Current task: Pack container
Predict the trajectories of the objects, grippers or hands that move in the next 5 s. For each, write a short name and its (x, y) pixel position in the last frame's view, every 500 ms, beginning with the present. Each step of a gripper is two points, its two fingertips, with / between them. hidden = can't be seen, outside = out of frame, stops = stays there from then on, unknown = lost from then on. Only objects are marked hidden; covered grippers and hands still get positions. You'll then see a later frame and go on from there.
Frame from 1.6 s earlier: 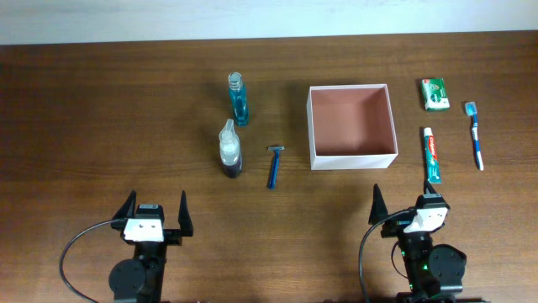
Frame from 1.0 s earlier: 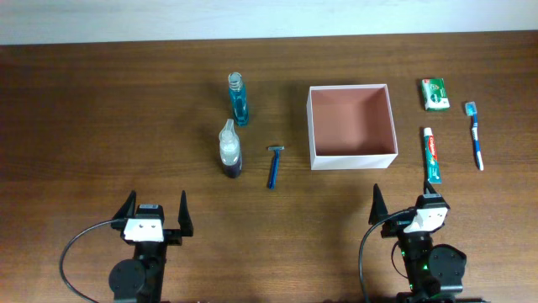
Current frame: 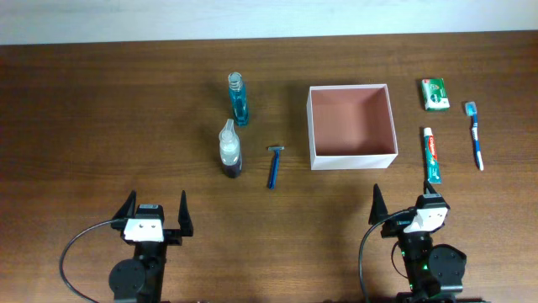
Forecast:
robot's left gripper: (136, 192)/(181, 193) (136, 192)/(181, 193) (136, 192)/(181, 193) (135, 192)/(181, 193) (113, 180)/(167, 181) (82, 137)/(159, 151) (154, 1)/(205, 44) (204, 17)/(245, 39) (201, 65)/(249, 75) (194, 104)/(236, 102) (207, 76)/(248, 74)

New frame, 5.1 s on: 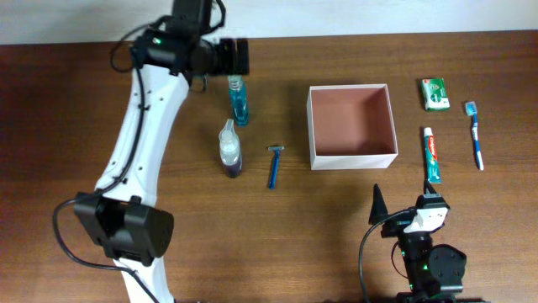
teal mouthwash bottle: (238, 99) (238, 99) (238, 99) (238, 99) (238, 99) (238, 99) (238, 99) (238, 99) (238, 99) (237, 99) (245, 90)
robot's left gripper: (203, 58)/(245, 56) (217, 78)/(255, 80) (212, 79)/(251, 80) (217, 85)/(255, 83) (215, 87)/(253, 85) (216, 87)/(255, 86) (221, 92)/(258, 91) (222, 91)/(249, 90) (224, 93)/(248, 92) (227, 93)/(244, 92) (229, 93)/(243, 92)

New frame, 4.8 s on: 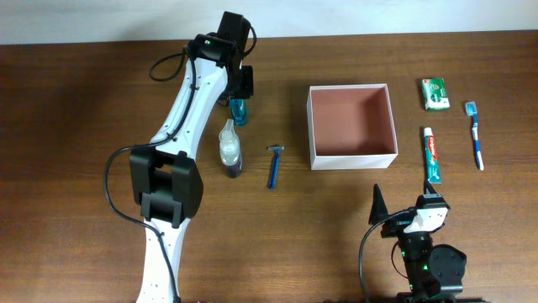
teal mouthwash bottle: (236, 99) (257, 77) (278, 54) (299, 52) (323, 80) (328, 100) (324, 103) stops
robot's left gripper: (229, 93)/(242, 92) (229, 90)/(243, 89) (240, 45)/(255, 44) (304, 46)/(320, 48) (326, 77)/(341, 80) (320, 94)/(334, 97) (318, 98)/(332, 100) (317, 95)/(331, 97) (315, 94)/(333, 96) (312, 76)/(343, 79) (203, 49)/(252, 46)

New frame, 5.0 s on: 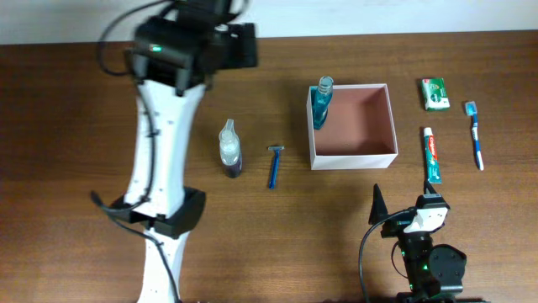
clear pump bottle with purple liquid: (230, 149) (230, 149) (230, 149) (230, 149) (230, 149) (230, 149) (230, 149) (230, 149) (229, 149) (228, 149) (231, 124)
robot's left gripper: (203, 49)/(252, 46) (202, 61)/(249, 60) (188, 118)/(232, 118) (197, 125)/(240, 127) (198, 134)/(239, 137) (206, 135)/(247, 138) (208, 140)/(244, 142) (214, 138)/(240, 139) (218, 138)/(236, 139) (220, 138)/(234, 138) (222, 125)/(236, 125)

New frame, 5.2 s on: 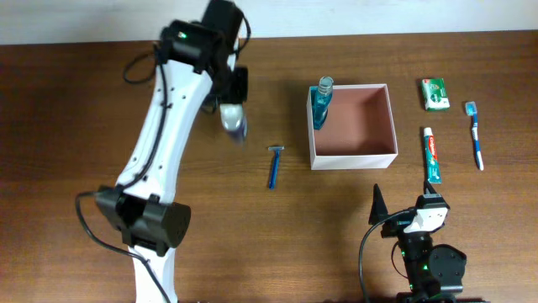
clear pump bottle with purple liquid: (233, 114) (268, 83) (292, 93) (317, 102) (337, 110) (338, 115) (336, 121) stops
robot's left gripper: (223, 97)/(238, 97) (262, 42)/(279, 43) (316, 47)/(333, 51) (335, 77)/(350, 81) (345, 83)/(358, 87) (347, 87)/(360, 92) (344, 96)/(359, 101) (346, 91)/(362, 97) (318, 41)/(345, 50) (144, 27)/(193, 20) (143, 68)/(185, 55)

